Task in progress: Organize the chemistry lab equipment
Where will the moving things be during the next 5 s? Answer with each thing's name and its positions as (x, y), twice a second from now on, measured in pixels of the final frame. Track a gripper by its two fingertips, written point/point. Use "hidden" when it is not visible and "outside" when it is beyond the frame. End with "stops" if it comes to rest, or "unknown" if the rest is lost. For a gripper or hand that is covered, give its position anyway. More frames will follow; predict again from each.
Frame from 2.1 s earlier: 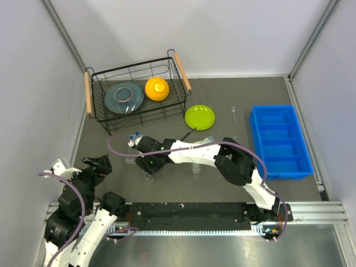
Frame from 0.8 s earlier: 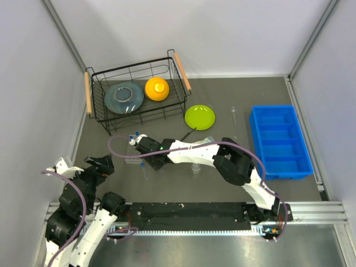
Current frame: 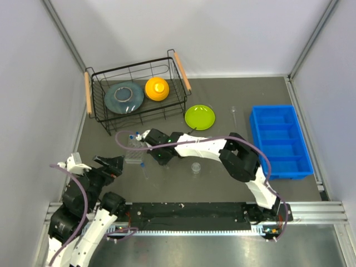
blue-capped test tube: (162, 164) (160, 162) (161, 160) (164, 159) (165, 160) (149, 152) hidden hidden hidden hidden hidden
robot's left gripper: (111, 164)/(123, 155) (139, 159)/(147, 151) (150, 155)/(155, 149) (157, 158)/(160, 153) (159, 156)/(160, 155) (147, 150)/(148, 149) (126, 142)/(128, 141) (121, 134)/(123, 133) (122, 135)/(124, 135) (125, 136)/(127, 136) (125, 139)/(127, 138)
robot's right gripper: (161, 162)/(162, 161) (158, 155)/(159, 154) (160, 160)/(160, 159) (161, 158)/(161, 157) (162, 159)/(162, 158) (168, 160)/(168, 150) (206, 135)/(209, 126) (212, 146)/(215, 136) stops

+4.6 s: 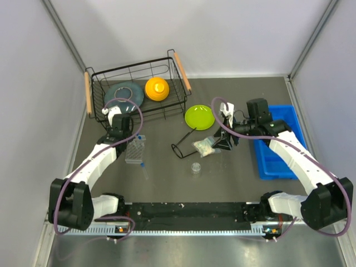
blue-capped test tube: (145, 171) (145, 172) (145, 172) (145, 172) (145, 172) (145, 172) (145, 174) hidden (157, 170) (157, 158) (156, 156)
robot's left gripper: (125, 136)/(127, 136) (125, 139)/(128, 137) (118, 139)/(127, 135) (109, 149)/(125, 140) (92, 159)/(108, 147) (80, 167)/(95, 154) (81, 168)/(95, 155) (82, 168)/(97, 155) (95, 166)/(110, 156) (128, 159)/(137, 150) (153, 155)/(156, 147)
robot's right gripper: (212, 145)/(214, 136) (212, 145)/(214, 136) (212, 146)/(214, 137) (191, 169)/(189, 158) (151, 179)/(157, 169) (144, 174)/(151, 167) (144, 179)/(150, 172) (148, 176)/(150, 173) (158, 174)/(159, 173) (162, 152)/(163, 151) (165, 158)/(165, 157)

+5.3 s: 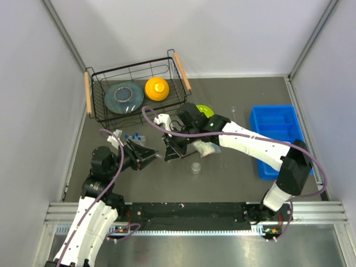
robot's left gripper: (156, 156)/(158, 150) (158, 155)/(158, 154) (139, 145)/(140, 145) (123, 140)/(125, 139) (122, 138)/(124, 137) (123, 139)/(125, 138) (124, 140)/(125, 140) (124, 144)/(127, 143) (118, 144)/(129, 139) (116, 139)/(134, 133) (139, 144)/(152, 144)
robot's right gripper: (164, 159)/(165, 158) (165, 160)/(165, 158) (177, 157)/(179, 139) (207, 151)/(209, 134) (208, 154)/(210, 137) (209, 154)/(210, 137) (209, 154)/(210, 138) (209, 153)/(211, 137) (212, 150)/(214, 134) (224, 124)/(238, 117) (225, 127)/(237, 122)

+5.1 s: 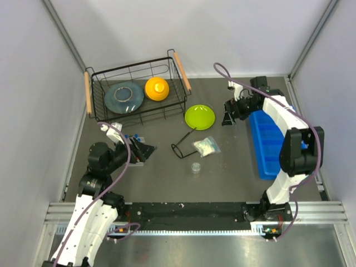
small plastic bag with white contents: (206, 147) (206, 147) (206, 147) (208, 146) (215, 141) (254, 115) (271, 114) (269, 118) stops
robot's left gripper: (144, 147)/(156, 146) (148, 147)/(158, 147) (148, 150)/(158, 149) (147, 151)/(158, 150) (148, 152)/(159, 152) (150, 153)/(160, 154) (151, 153)/(161, 155) (152, 154)/(162, 156) (169, 162)/(181, 167) (184, 162)/(199, 170) (162, 153)/(181, 158)
robot's right gripper: (222, 125)/(232, 118) (203, 151)/(204, 134) (204, 151)/(208, 138) (205, 149)/(207, 145) (214, 143)/(214, 143) (251, 116)/(252, 116) (270, 112)/(271, 111) (267, 120)/(268, 119) (256, 114)/(263, 109) (228, 144)/(233, 133) (217, 172)/(213, 153)

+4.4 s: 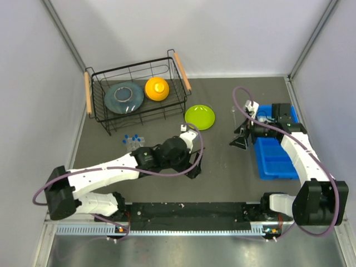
small clear glass flask: hidden hidden (196, 169) hidden hidden (199, 169) (241, 141) (266, 130) (271, 131) (272, 131) hidden
robot's left gripper: (185, 162)/(200, 171) (165, 154)/(184, 160) (142, 152)/(161, 154) (136, 156)/(155, 156) (136, 156)/(155, 156) (137, 157)/(156, 157) (143, 157)/(161, 158) (149, 155)/(168, 157) (150, 156)/(169, 158) (153, 157)/(171, 159) (155, 156)/(173, 157)
robot's right gripper: (229, 143)/(234, 132) (219, 170)/(216, 151) (207, 177)/(199, 159) (200, 180)/(193, 164) (197, 176)/(194, 166) (200, 173)/(197, 165) (238, 139)/(242, 132) (270, 126)/(278, 123) (269, 131)/(277, 129) (267, 132)/(281, 127) (248, 123)/(260, 113)

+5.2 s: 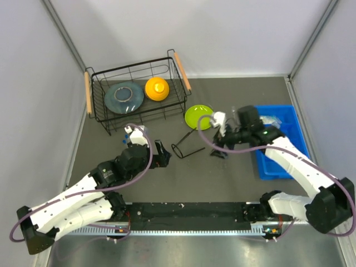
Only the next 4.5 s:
black wire ring stand: (186, 146) (186, 146) (186, 148) (193, 143) (238, 115) (280, 126) (282, 143) (284, 149) stops
robot's left gripper: (152, 155)/(170, 154) (138, 157)/(155, 153) (136, 158)/(153, 154) (136, 159)/(153, 156) (143, 156)/(160, 155) (150, 154)/(168, 156) (151, 154)/(169, 156) (151, 154)/(168, 156) (150, 154)/(168, 156) (149, 153)/(166, 153)
robot's right gripper: (210, 153)/(214, 138) (182, 162)/(187, 150) (177, 157)/(178, 156) (187, 153)/(187, 153) (239, 120)/(239, 120) (278, 130)/(278, 130) (277, 149)/(277, 149) (273, 150)/(277, 149) (263, 132)/(270, 128) (234, 123)/(241, 120)

